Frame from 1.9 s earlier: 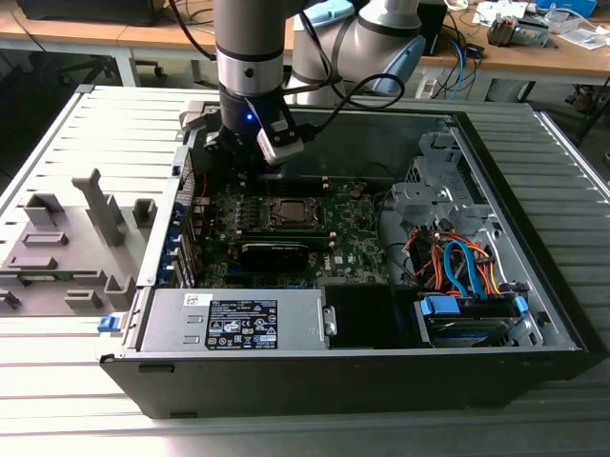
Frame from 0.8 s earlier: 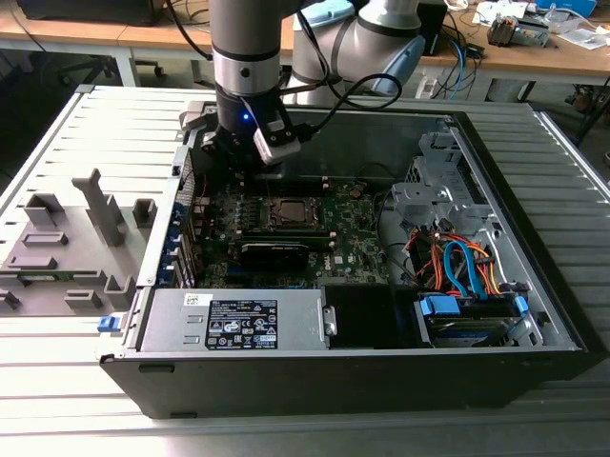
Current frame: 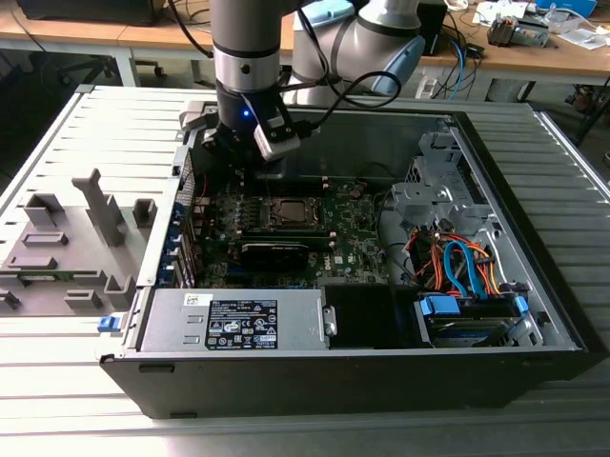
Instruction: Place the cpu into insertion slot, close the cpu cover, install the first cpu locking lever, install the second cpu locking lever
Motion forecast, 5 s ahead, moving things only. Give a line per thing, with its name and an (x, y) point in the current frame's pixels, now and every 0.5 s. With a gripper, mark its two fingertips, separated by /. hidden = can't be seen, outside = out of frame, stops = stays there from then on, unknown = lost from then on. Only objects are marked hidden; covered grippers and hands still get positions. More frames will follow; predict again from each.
gripper: (251, 187)/(251, 187) (251, 185)/(251, 185) (251, 182)/(251, 182) (251, 181)/(251, 181) (256, 175)/(256, 175) (259, 175)/(259, 175) (261, 175)/(261, 175) stops

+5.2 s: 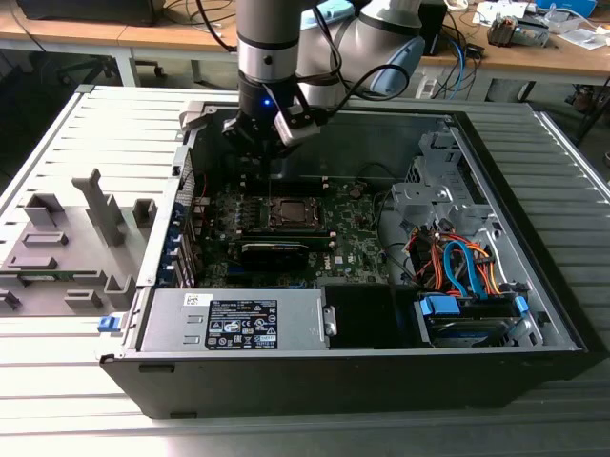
metal cpu locking lever: (270, 185) (270, 185) (271, 185) (271, 185) (280, 186) (288, 188) stops

